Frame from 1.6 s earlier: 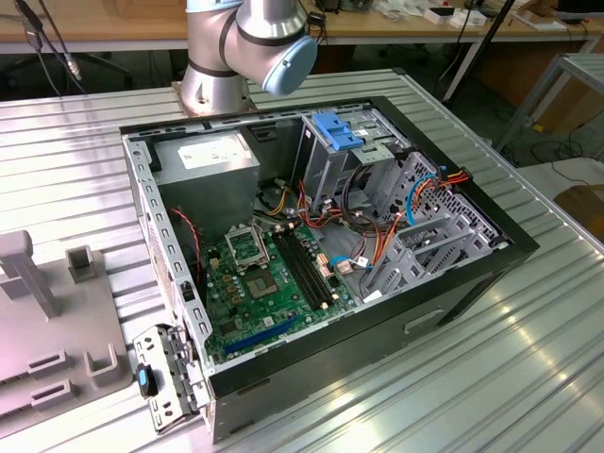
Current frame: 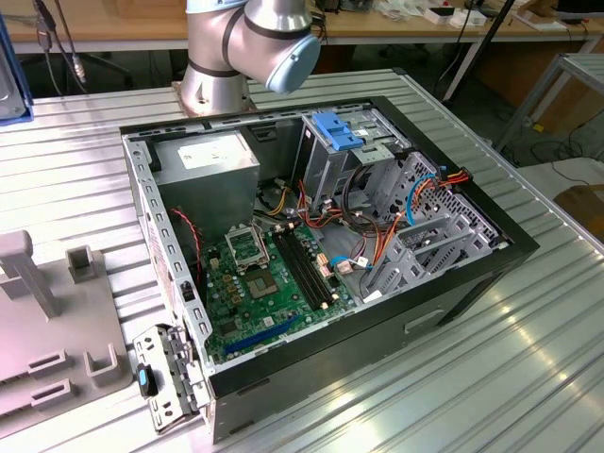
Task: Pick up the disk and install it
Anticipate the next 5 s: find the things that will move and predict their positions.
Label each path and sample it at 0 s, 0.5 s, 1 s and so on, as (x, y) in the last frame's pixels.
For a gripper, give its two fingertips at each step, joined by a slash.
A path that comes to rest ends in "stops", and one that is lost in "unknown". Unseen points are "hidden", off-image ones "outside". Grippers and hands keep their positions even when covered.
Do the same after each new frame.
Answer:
hard disk in blue caddy: (3, 61) (6, 56) (10, 51) (13, 46) (29, 44) (50, 42) (82, 40) (104, 39) (116, 39) (125, 38) (133, 38)

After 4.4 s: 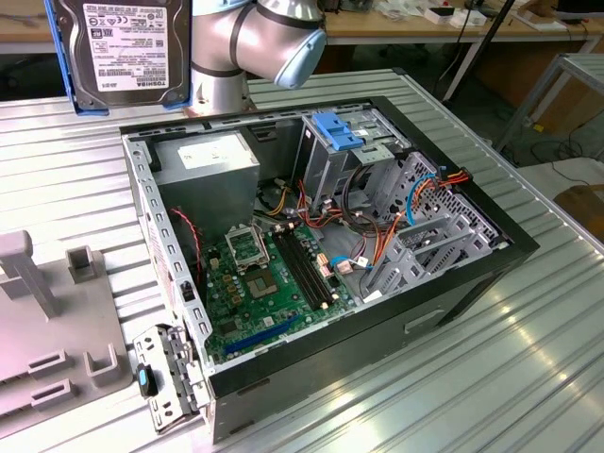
hard disk in blue caddy: (124, 39) (131, 38) (140, 38) (147, 38) (158, 39) (169, 40) (180, 43) (190, 47) (200, 50) (212, 60) (238, 63)
gripper: outside outside outside outside outside outside outside outside outside outside/(188, 12) (206, 2)/(217, 17)

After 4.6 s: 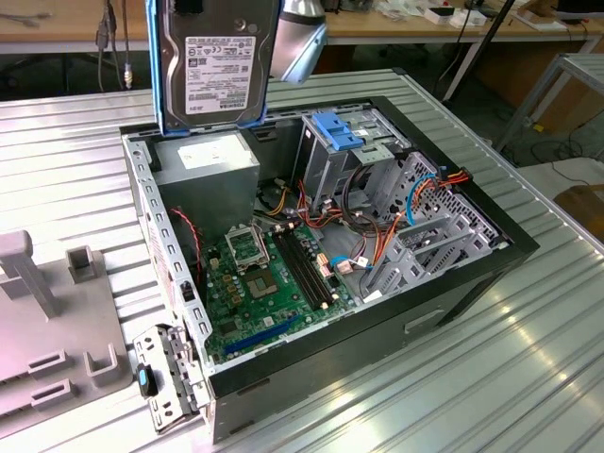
hard disk in blue caddy: (215, 62) (244, 64) (260, 65) (270, 65) (270, 65) (270, 65) (274, 65) (281, 66) (295, 68) (306, 74) (318, 88)
gripper: outside/(191, 13) (211, 3)/(223, 17) (243, 6)/(255, 20) (246, 7)/(258, 21) (247, 7)/(259, 21) (248, 7)/(260, 21) (250, 7)/(262, 21) (259, 7)/(272, 21) (274, 8)/(287, 22) (283, 17)/(296, 31) (295, 34)/(309, 49)

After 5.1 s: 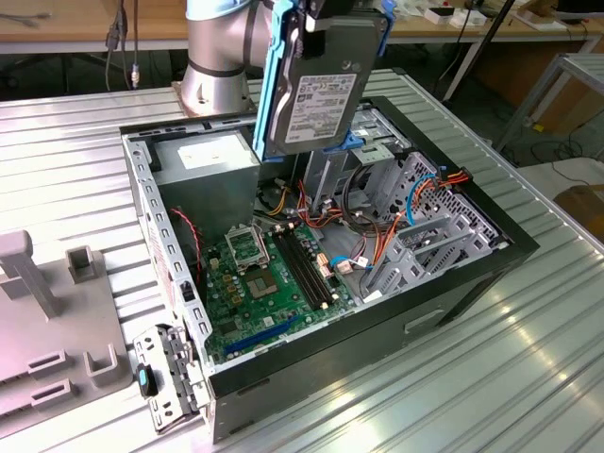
hard disk in blue caddy: (321, 91) (337, 93) (352, 98) (364, 108) (377, 118) (389, 127) (402, 137) (415, 147) (428, 157) (440, 162) (451, 166)
gripper: (298, 38)/(312, 53) (313, 43)/(327, 58) (337, 46)/(352, 61) (347, 52)/(363, 67) (359, 64)/(375, 80) (371, 75)/(388, 92) (386, 89)/(404, 107) (401, 98)/(419, 115) (416, 109)/(435, 127) (431, 117)/(449, 135) (445, 121)/(464, 139)

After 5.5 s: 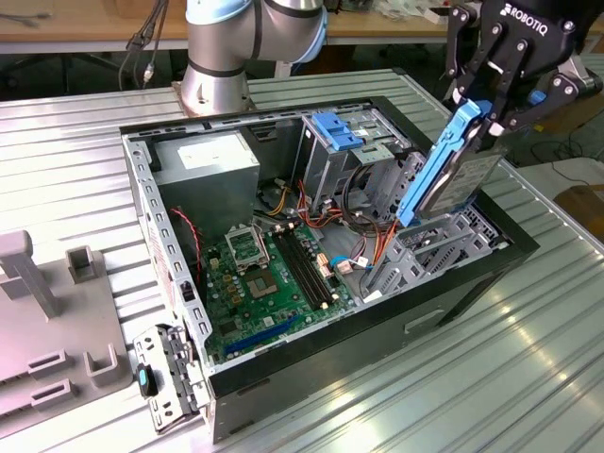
hard disk in blue caddy: (462, 168) (466, 176) (470, 185) (469, 190) (464, 194) (461, 197) (458, 200) (455, 204) (452, 208) (449, 212) (446, 216)
gripper: (462, 126)/(480, 143) (471, 131)/(490, 148) (472, 143)/(490, 160) (467, 149)/(485, 167) (463, 153)/(481, 170) (461, 156)/(478, 173) (459, 158)/(477, 175) (456, 163)/(473, 180) (453, 168)/(470, 185) (450, 173)/(466, 190) (446, 179)/(462, 196)

